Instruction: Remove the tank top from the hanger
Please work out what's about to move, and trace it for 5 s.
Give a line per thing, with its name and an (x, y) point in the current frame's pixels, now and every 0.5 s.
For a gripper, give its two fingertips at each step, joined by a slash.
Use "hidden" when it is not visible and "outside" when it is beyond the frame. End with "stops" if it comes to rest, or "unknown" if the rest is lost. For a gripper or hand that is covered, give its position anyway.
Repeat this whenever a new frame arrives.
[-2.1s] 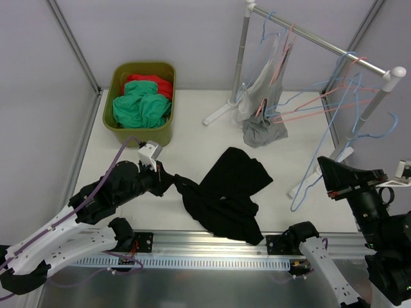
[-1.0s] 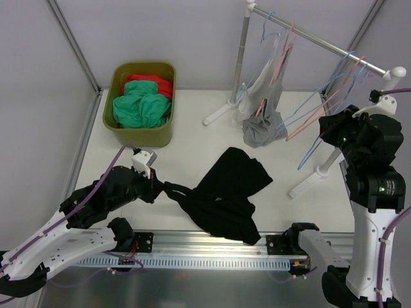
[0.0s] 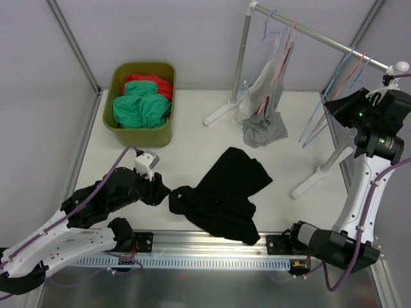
black tank top: (225, 196) (225, 196) (225, 196) (227, 193) (232, 184) (229, 186) (206, 145) (152, 62) (145, 100) stops
robot's left gripper: (163, 185)/(170, 190) (160, 180)/(181, 191) (205, 183)/(220, 202) (215, 190)/(220, 213) (223, 178)/(231, 198) (228, 196)/(228, 197) (203, 139)/(204, 140) (141, 45)/(142, 45) (122, 68)/(145, 62) (113, 107)/(139, 106) (128, 158)/(152, 160)
robot's right gripper: (327, 104)/(327, 104) (321, 104)/(331, 114) (324, 142)/(347, 157) (316, 153)/(342, 163) (308, 155)/(332, 163) (302, 157)/(327, 162) (302, 161)/(328, 165) (301, 161)/(327, 165) (296, 161)/(320, 162) (306, 99)/(319, 101) (271, 67)/(291, 73)

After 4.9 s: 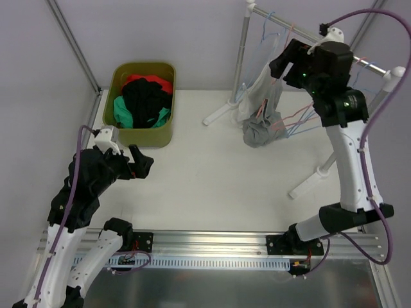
gray tank top: (267, 110) (267, 110) (268, 112) (267, 115) (263, 137) (261, 169) (259, 183) (256, 181) (248, 173) (248, 182) (245, 191)
blue wire hanger: (340, 104) (342, 101) (342, 103) (342, 104) (339, 102) (343, 105) (345, 108) (347, 109) (348, 110) (345, 110) (344, 110)
pink wire hanger: (277, 72) (277, 72) (282, 76) (283, 92) (274, 129) (271, 165) (270, 181) (270, 181) (266, 183) (267, 159) (297, 118)
robot's left gripper: (130, 157)/(153, 158) (130, 167)/(153, 169) (131, 167)/(154, 169) (133, 166)/(156, 169) (148, 153)/(166, 164) (197, 128)/(210, 147) (231, 137)/(235, 142) (234, 138)/(234, 138) (193, 115)/(193, 115) (211, 146)/(211, 146) (219, 191)/(220, 191)
robot's right gripper: (272, 63)/(292, 70) (275, 72)/(287, 76) (283, 75)/(283, 75) (289, 78)/(289, 78) (276, 139)/(276, 139) (278, 190)/(278, 190) (276, 193)/(276, 193) (278, 192)/(278, 192) (276, 202)/(276, 202) (278, 183)/(278, 183) (287, 137)/(287, 137)

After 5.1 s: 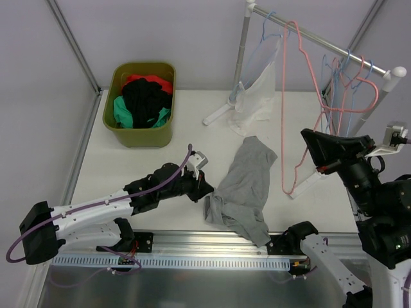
gray tank top: (244, 193) (244, 193) (244, 193) (244, 193) (244, 193) (244, 193) (244, 193) (246, 184) (245, 179) (247, 186) (226, 159)
blue wire hanger: (344, 110) (345, 111) (344, 112) (352, 114) (352, 115) (358, 116) (358, 117) (357, 117) (356, 118) (352, 114) (349, 112)
pink wire hanger: (307, 107) (308, 88) (313, 87) (329, 101) (331, 104) (333, 103) (336, 106) (332, 104) (331, 103) (327, 102) (327, 100)
robot's left gripper: (213, 188)/(214, 188) (174, 164)/(195, 176) (158, 175)/(179, 187) (164, 176)/(185, 189) (186, 175)/(205, 188) (207, 181)/(223, 197) (232, 197)/(245, 215) (239, 183)/(250, 204) (241, 163)/(252, 181) (253, 185)/(254, 185) (228, 147)/(229, 148)
robot's right gripper: (304, 128)/(304, 128) (302, 96)/(302, 96) (312, 81)/(312, 81) (325, 102)/(325, 102) (315, 105)/(333, 115) (315, 123)/(340, 133) (299, 164)/(325, 162) (295, 171)/(321, 167) (291, 173)/(316, 167) (290, 174)/(314, 167) (289, 173)/(313, 167)

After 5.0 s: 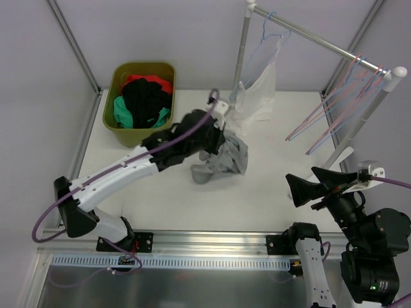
gray tank top: (224, 157) (156, 77) (147, 95) (151, 98) stops
white tank top: (256, 98) (256, 98) (256, 98) (256, 98) (256, 98) (256, 98) (255, 98) (254, 100) (251, 116) (247, 148) (247, 180)
blue wire hanger: (260, 58) (260, 58) (260, 58) (260, 58) (260, 58) (260, 58) (261, 57) (263, 56) (268, 77) (265, 122) (266, 159)
robot's left gripper: (224, 140)/(225, 141) (142, 35)/(143, 35) (131, 78)/(151, 74) (128, 106)/(153, 107) (133, 162)/(155, 163) (136, 165)/(158, 167) (137, 165)/(159, 167) (138, 165)/(160, 168) (140, 166)/(161, 169) (157, 139)/(177, 144) (213, 133)/(224, 144)
robot's right gripper: (289, 173)/(313, 167) (289, 174)/(313, 167) (286, 176)/(309, 168) (288, 135)/(301, 126) (252, 65)/(269, 73) (243, 63)/(255, 67) (249, 67)/(249, 67) (254, 61)/(254, 61) (260, 88)/(260, 88) (263, 154)/(263, 154) (277, 198)/(277, 198)

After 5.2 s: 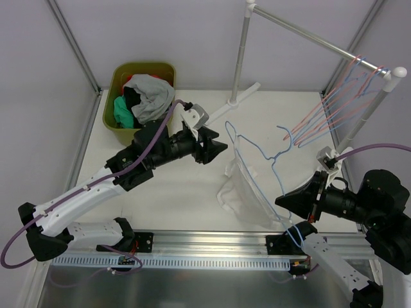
blue wire hanger: (346, 110) (346, 110) (347, 111) (347, 111) (348, 112) (349, 113) (350, 114) (352, 115) stops
blue wire hanger: (266, 176) (264, 178) (263, 177) (263, 177) (262, 179) (260, 182) (269, 158) (293, 107) (303, 98) (289, 122) (302, 93)
robot's left gripper: (220, 135)/(227, 144) (233, 140)/(235, 142) (232, 142)/(235, 145) (230, 143)/(233, 148) (231, 143)/(231, 143) (216, 127)/(217, 127) (212, 128)/(212, 128) (237, 187)/(237, 187) (227, 187)/(227, 187) (221, 178)/(227, 182) (197, 172)/(215, 185)
robot's right gripper: (276, 199)/(276, 199) (276, 201)/(276, 201) (276, 201)/(276, 201) (276, 199)/(276, 199) (275, 200)/(275, 200) (272, 205)/(272, 205) (277, 208)/(277, 208) (279, 141)/(279, 141) (287, 132)/(287, 132) (281, 141)/(281, 141) (291, 98)/(291, 98)

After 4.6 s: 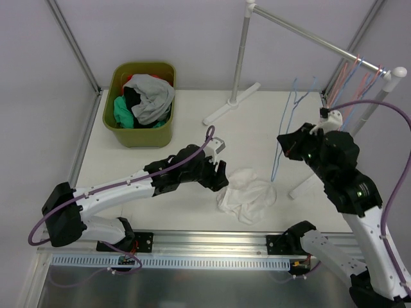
white tank top: (247, 195) (247, 195) (247, 195) (247, 195) (247, 195) (247, 195) (243, 196) (217, 151) (179, 97) (153, 89) (144, 103)
blue wire hanger: (354, 116) (354, 116) (355, 116) (350, 110) stops
pink wire hanger: (331, 105) (331, 105) (333, 104) (330, 101) (329, 98) stops
blue wire hanger: (287, 125) (304, 89) (311, 87) (310, 89) (311, 88) (313, 86) (314, 84) (315, 85) (314, 86) stops
robot's left gripper: (218, 175)/(228, 182) (194, 174)/(211, 186) (190, 181)/(207, 194) (196, 184)/(214, 197) (224, 188)/(237, 206) (234, 188)/(246, 206) (247, 199)/(247, 200) (220, 151)/(221, 151) (158, 79)/(159, 79) (146, 106)/(146, 106) (134, 110)/(143, 103)
robot's right gripper: (280, 136)/(280, 136) (292, 95)/(292, 95) (300, 93)/(300, 93) (289, 100)/(304, 109) (295, 137)/(320, 142) (296, 171)/(323, 169) (293, 177)/(319, 172) (292, 181)/(318, 175) (291, 182)/(317, 176) (288, 184)/(313, 177) (287, 185)/(310, 177)

